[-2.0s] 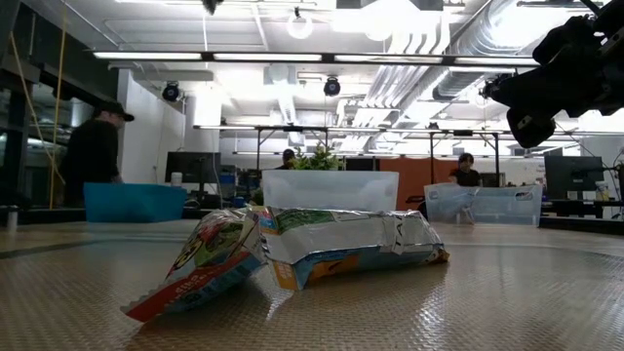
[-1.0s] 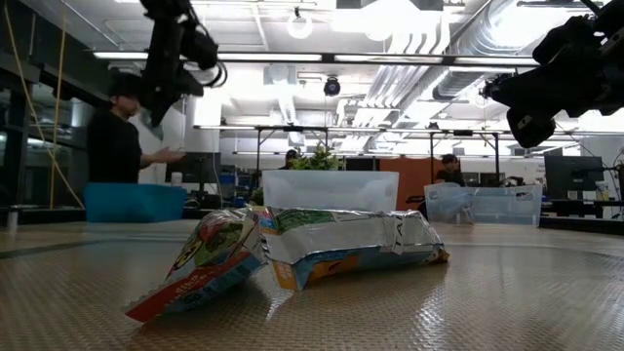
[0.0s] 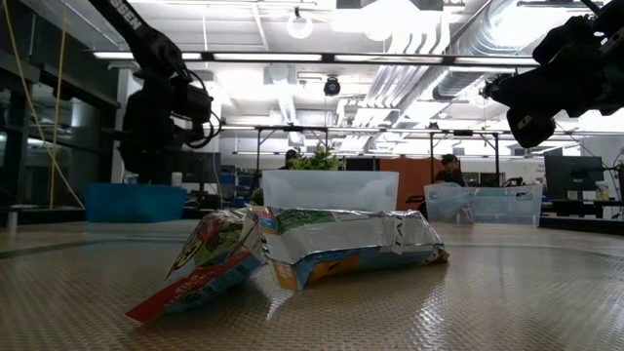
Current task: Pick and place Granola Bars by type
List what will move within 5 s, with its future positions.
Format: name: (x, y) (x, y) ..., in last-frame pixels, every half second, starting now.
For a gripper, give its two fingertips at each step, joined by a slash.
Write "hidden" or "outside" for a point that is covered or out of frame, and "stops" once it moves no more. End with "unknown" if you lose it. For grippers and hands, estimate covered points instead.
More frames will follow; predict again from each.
robot's left gripper: (134, 182)/(140, 185) (136, 183)/(143, 186) (130, 182)/(147, 188) (138, 163)/(157, 169) (180, 128)/(199, 126) (242, 53)/(255, 37) outside outside (268, 29)/outside (316, 116)/(335, 66) (330, 187)/(356, 155)

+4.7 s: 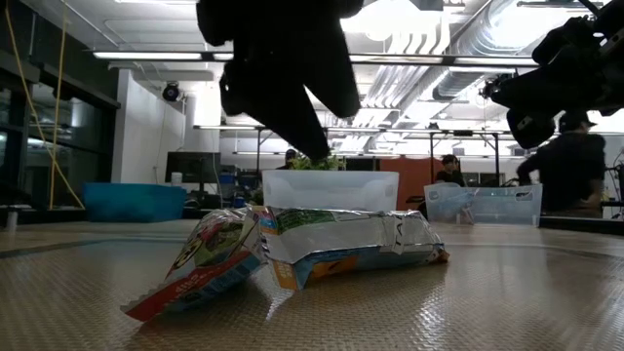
silver, blue and orange granola bar: (347, 245) (347, 245) (347, 245) (357, 225) (406, 127) (435, 68) hidden hidden hidden hidden (168, 72)
robot's left gripper: (314, 152)/(335, 113) (331, 193)/(358, 165) (323, 239)/(349, 229) (327, 243)/(344, 237) (341, 210)/(347, 203) (400, 48)/(408, 41) outside outside outside (198, 1)/(203, 2) (156, 74)/(161, 75)

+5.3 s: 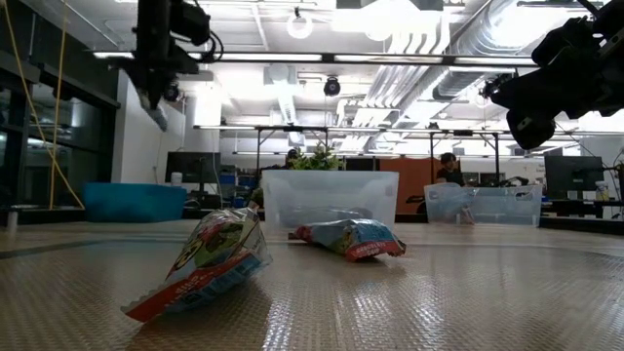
silver, blue and orange granola bar: (153, 109) (152, 144) (151, 144) (143, 156) (134, 172) (138, 207) stops
robot's left gripper: (145, 106)/(151, 107) (149, 143)/(155, 142) (153, 149)/(159, 148) (143, 166)/(150, 166) (134, 173)/(141, 174) (133, 173)/(148, 175) (183, 159)/(199, 157) (238, 107)/(242, 103) (230, 50)/(230, 50) (187, 35)/(187, 35) (150, 7)/(150, 7)

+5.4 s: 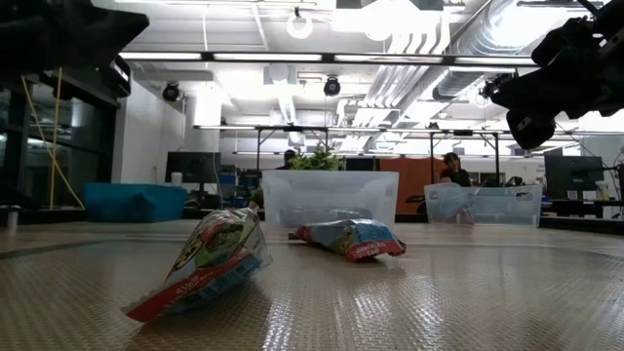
robot's left gripper: (147, 23)/(147, 23) (152, 65)/(152, 65) (154, 81)/(154, 81) stops
robot's right gripper: (498, 93)/(494, 98) (498, 93)/(494, 98) (498, 93)/(494, 98) (498, 93)/(494, 98) (498, 93)/(494, 98) (498, 93)/(494, 98) (498, 88)/(493, 94) (505, 31)/(500, 38) outside outside outside

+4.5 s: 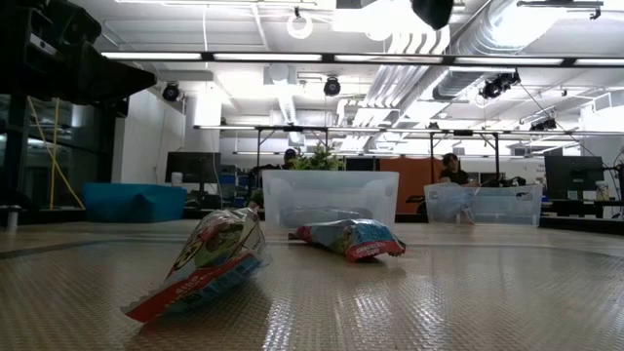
robot's right gripper: outside outside outside/(291, 22) outside (307, 88)/(324, 103) (336, 180)/(357, 193) (318, 189)/(356, 208) (312, 199)/(354, 214) (302, 228)/(349, 242) (304, 250)/(349, 259) (313, 254)/(347, 260)

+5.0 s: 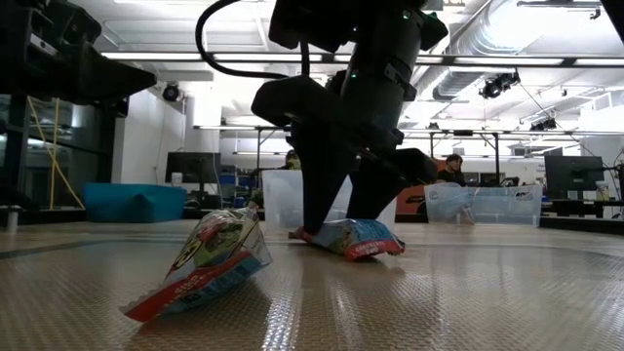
red and blue granola bar: (349, 239) (349, 239) (322, 223) (289, 195) (280, 81) (326, 15) (384, 48) (422, 89) (454, 145) (468, 186) (463, 197)
robot's right gripper: (313, 254)/(347, 260) (314, 249)/(343, 255) (290, 226)/(313, 237) (251, 198)/(271, 213) (245, 75)/(259, 95) outside/(321, 11) (367, 47)/(375, 51) (406, 86)/(414, 86) (443, 135)/(452, 133) (456, 179)/(466, 178) (453, 187)/(466, 187)

